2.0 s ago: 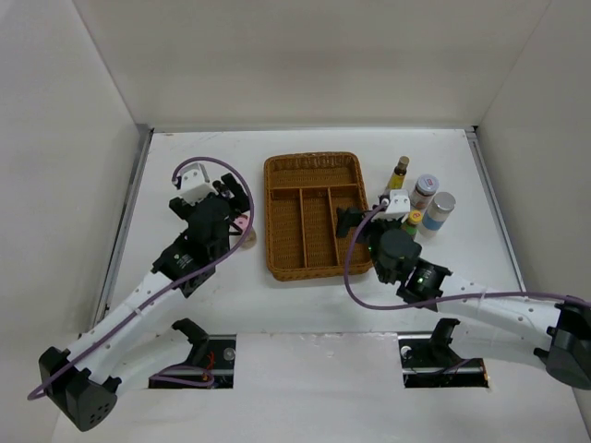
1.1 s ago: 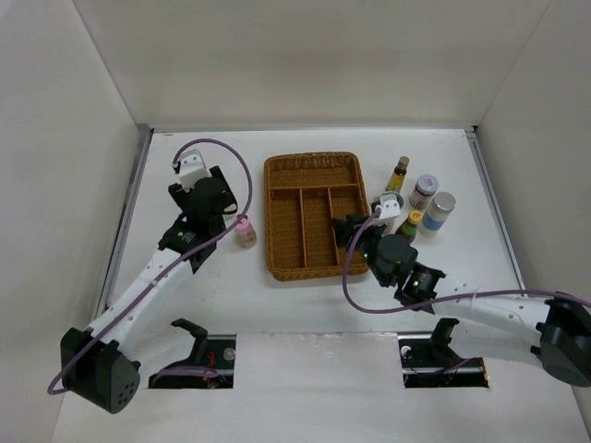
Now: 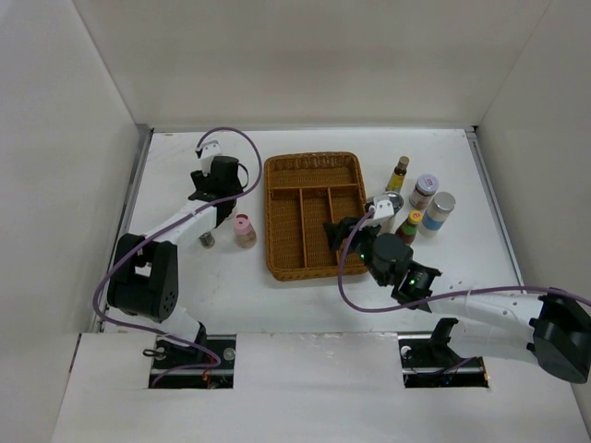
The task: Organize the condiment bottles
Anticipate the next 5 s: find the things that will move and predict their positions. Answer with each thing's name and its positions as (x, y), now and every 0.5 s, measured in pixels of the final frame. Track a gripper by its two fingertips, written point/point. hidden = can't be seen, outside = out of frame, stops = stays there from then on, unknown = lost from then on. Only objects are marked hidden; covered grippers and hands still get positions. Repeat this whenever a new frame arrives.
white bottle with black cap: hidden (243, 162) (287, 170) stops
pink-capped spice jar: (245, 231) (245, 231) (245, 231) (245, 231) (245, 231) (245, 231) hidden hidden hidden (288, 209) (288, 209)
robot's left gripper: (211, 192)/(229, 186) (221, 153)/(241, 146) (274, 156)/(292, 154) (267, 159)/(298, 155) (223, 198)/(253, 190) (233, 220)/(254, 216) (253, 193)/(269, 191) (275, 202)/(290, 200) (273, 195)/(299, 193) (217, 196)/(248, 184) (187, 235)/(215, 219)
robot's right gripper: (324, 222)/(344, 217) (325, 221)/(345, 216) (327, 219)/(347, 215) (327, 217)/(351, 213) (324, 219)/(351, 214) (323, 220)/(349, 215) (329, 219)/(344, 216) (340, 213)/(348, 212) (337, 215)/(347, 213) (337, 215)/(347, 213) (332, 219)/(343, 217)

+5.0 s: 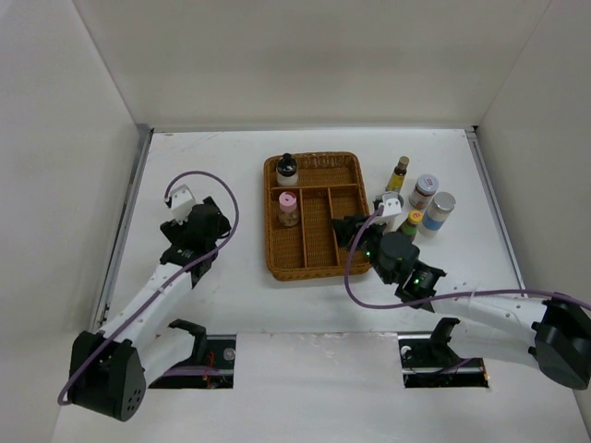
robot's left gripper: (187, 235)/(215, 219) (197, 228)/(209, 221) (270, 206)/(285, 204) (281, 230)/(295, 230) (270, 223)/(303, 224) (244, 201)/(277, 196) (246, 203)/(278, 199) (241, 204)/(272, 198) (236, 205)/(267, 198) (242, 208)/(272, 201) (243, 208)/(273, 202)
robot's right gripper: (332, 219)/(343, 217) (331, 219)/(343, 217) (342, 211)/(351, 210) (365, 207)/(384, 208) (404, 201)/(432, 210) (410, 204)/(434, 212) (409, 208)/(424, 213) (413, 195)/(415, 196) (377, 176)/(393, 178) (406, 209)/(437, 218) (409, 218)/(421, 222)

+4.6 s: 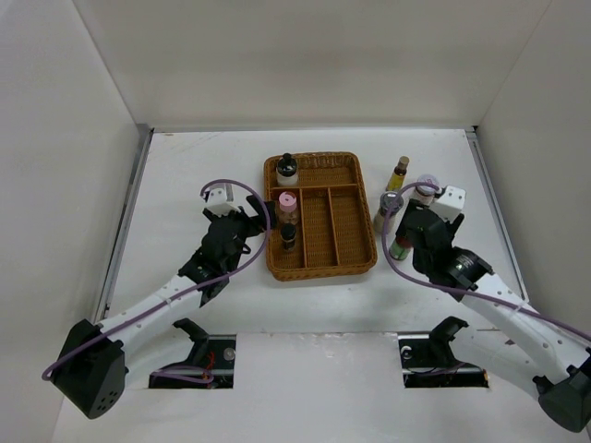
green-label sauce bottle with yellow cap: (405, 234) (405, 234) (385, 218) (340, 176) (315, 154) (317, 163) stops
glass shaker with dark grey lid: (388, 212) (388, 212) (388, 212) (388, 212) (388, 212) (388, 212) (388, 212) (388, 212) (386, 209) (368, 181) (343, 163)
robot's right gripper: (409, 216)/(435, 224) (408, 217)/(421, 221) (388, 186)/(404, 187) (322, 130)/(336, 128) (310, 132)/(322, 130) (311, 145)/(322, 144) (327, 139)/(356, 139) (382, 199)/(414, 205) (382, 200)/(403, 204) (363, 158)/(386, 160) (333, 149)/(354, 149)

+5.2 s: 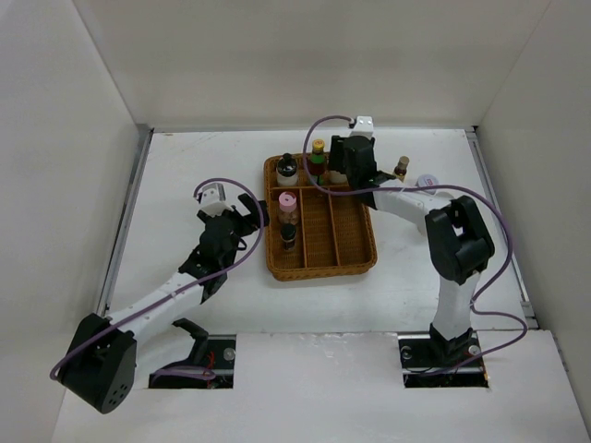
slim yellow-label bottle: (398, 175) (398, 175) (398, 175) (398, 175) (371, 174) (332, 188) (317, 198) stops
robot's left gripper: (235, 210)/(264, 201) (236, 211)/(264, 202) (236, 210)/(264, 201) (236, 211)/(264, 202) (236, 211)/(265, 202) (231, 197)/(260, 186) (239, 177)/(265, 166) (247, 177)/(273, 167) (246, 179)/(270, 170) (211, 216)/(237, 201) (221, 219)/(247, 205)
robot's right gripper: (334, 154)/(355, 155) (340, 151)/(367, 154) (396, 147)/(419, 155) (396, 161)/(406, 163) (384, 155)/(395, 157) (324, 181)/(334, 180) (314, 180)/(326, 179) (316, 164)/(339, 163) (421, 169)/(452, 185) (434, 195)/(464, 211) (435, 198)/(456, 209)

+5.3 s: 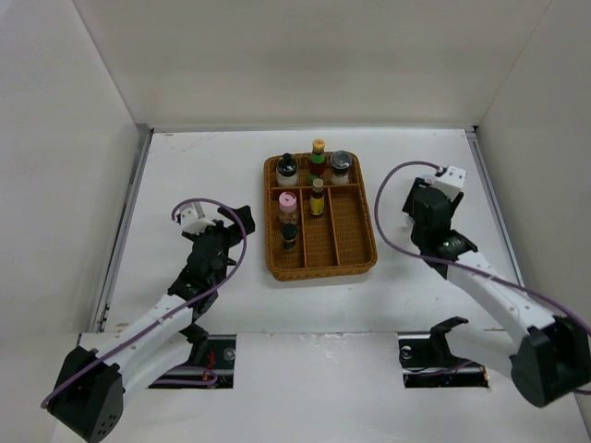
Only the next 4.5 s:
blue-label shaker with silver lid: hidden (349, 211) (322, 225) (320, 231) stops
short jar with red-marked white lid: (424, 191) (424, 191) (424, 191) (424, 191) (424, 191) (422, 196) (387, 198) (352, 198) (348, 204) (347, 205)
robot's right gripper: (417, 194)/(439, 201) (328, 197)/(351, 194) (311, 220)/(332, 215) (331, 191)/(363, 189) (420, 174)/(447, 186) (418, 176)/(436, 185) (388, 168)/(409, 174) (343, 192)/(363, 194) (337, 175)/(366, 178) (384, 208)/(411, 220)

